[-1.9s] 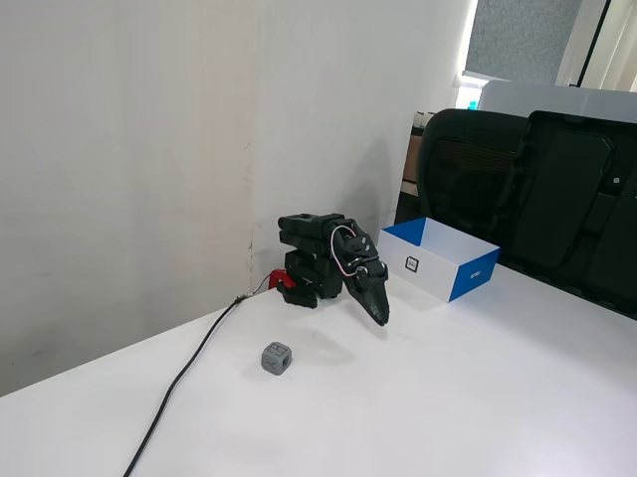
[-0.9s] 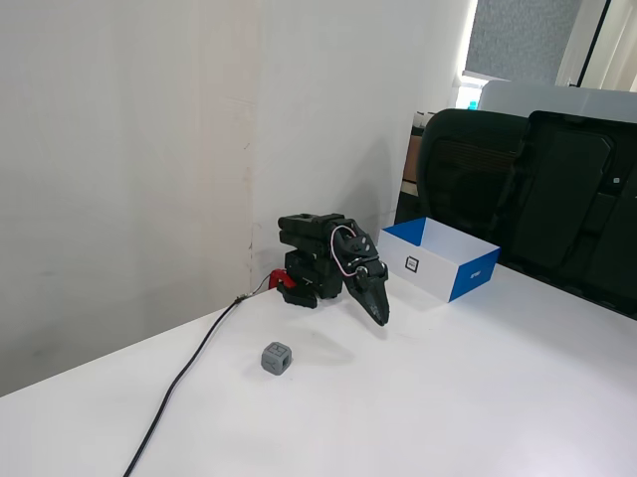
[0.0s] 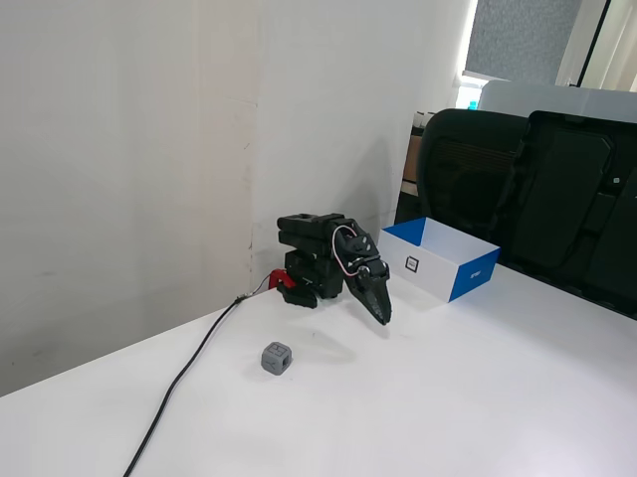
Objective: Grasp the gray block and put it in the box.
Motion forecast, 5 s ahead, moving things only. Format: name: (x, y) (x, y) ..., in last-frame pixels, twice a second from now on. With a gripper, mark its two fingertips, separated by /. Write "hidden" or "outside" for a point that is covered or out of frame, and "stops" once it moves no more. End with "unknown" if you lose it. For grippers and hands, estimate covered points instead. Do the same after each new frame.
black robot gripper: (388, 322)/(384, 324) (382, 325)/(378, 327) (369, 321)/(365, 322) (349, 317)/(348, 317) (322, 317)/(323, 315) (301, 319)/(305, 315) (275, 327)/(289, 320) (266, 335)/(284, 326) (264, 342)/(283, 333) (265, 348)/(284, 338) (269, 353)/(288, 341)

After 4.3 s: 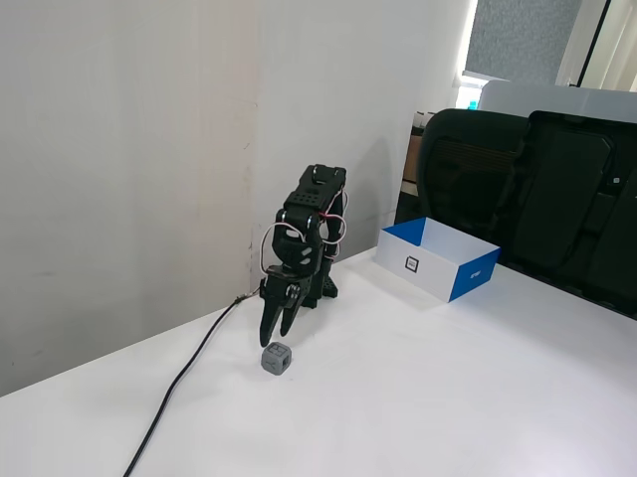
gray block: (277, 359) (277, 359) (277, 359) (278, 358) (281, 354) (292, 350) (338, 326) (420, 275) (487, 224) (502, 168) (507, 146)
black robot gripper: (264, 346)/(283, 336) (267, 351)/(286, 339) (269, 355)/(288, 342) (269, 360)/(288, 345) (270, 363)/(288, 347) (281, 360)/(297, 343) (332, 335)/(339, 321) (426, 279)/(413, 275) (505, 222)/(475, 228) (522, 160)/(490, 172) (526, 135)/(494, 150)

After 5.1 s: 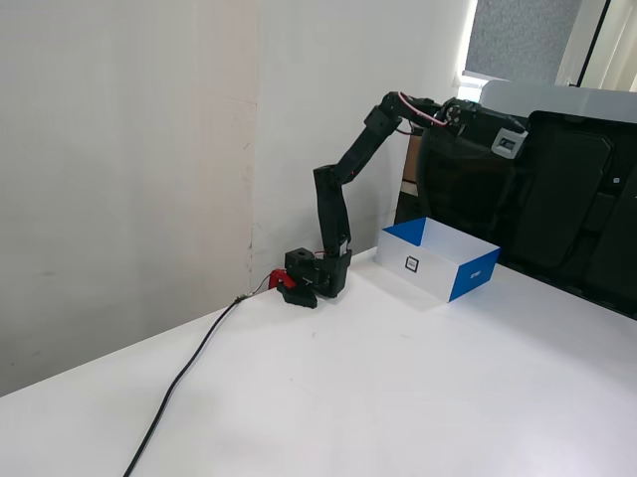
gray block: (508, 143) (499, 152) (481, 174) (465, 192) (452, 202) (442, 213) (440, 244) (444, 264) stops
black robot gripper: (526, 132)/(495, 148) (515, 145)/(486, 158) (495, 171)/(470, 182) (477, 191)/(456, 200) (462, 202)/(443, 210) (451, 213)/(433, 220) (452, 217)/(431, 225) (457, 220)/(436, 224) (470, 225)/(456, 227) (471, 240)/(461, 240) (454, 256)/(445, 257)

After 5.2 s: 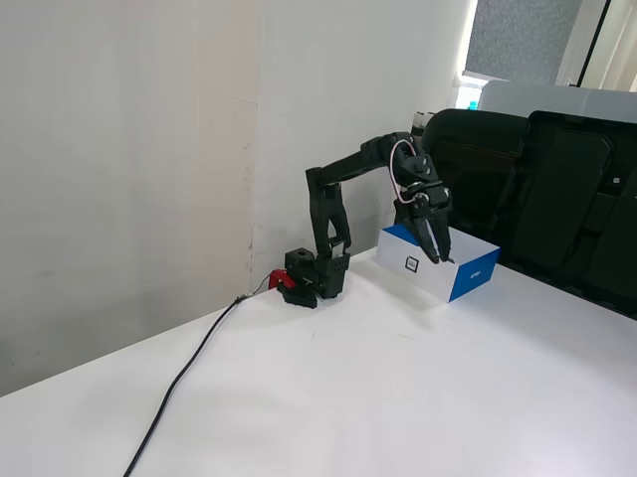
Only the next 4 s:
black robot gripper: (445, 261)/(436, 263) (427, 270)/(420, 273) (410, 286)/(404, 290) (402, 302)/(397, 305) (396, 315)/(391, 318) stops

